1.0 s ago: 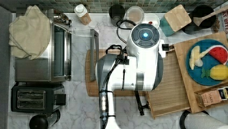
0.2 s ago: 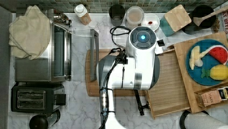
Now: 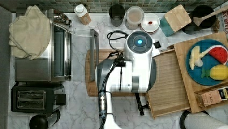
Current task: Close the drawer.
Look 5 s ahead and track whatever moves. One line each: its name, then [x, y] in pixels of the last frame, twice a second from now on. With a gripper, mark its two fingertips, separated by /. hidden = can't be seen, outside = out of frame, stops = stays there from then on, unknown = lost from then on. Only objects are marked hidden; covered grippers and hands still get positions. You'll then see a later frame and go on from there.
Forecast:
wooden drawer with black handle: [164, 83] [164, 83] [164, 83] [164, 83] [164, 83] [166, 82] [169, 82] [179, 79] [197, 74] [201, 73] [201, 72]
gripper: [134, 65]/[131, 64] [123, 72]/[120, 72] [124, 77]/[121, 77] [126, 85]/[123, 85] [129, 84]/[126, 84] [134, 85]/[131, 86] [136, 85]/[133, 86] [147, 82]/[144, 83] [167, 78]/[164, 79] [171, 77]/[168, 78] [171, 77]/[168, 78]

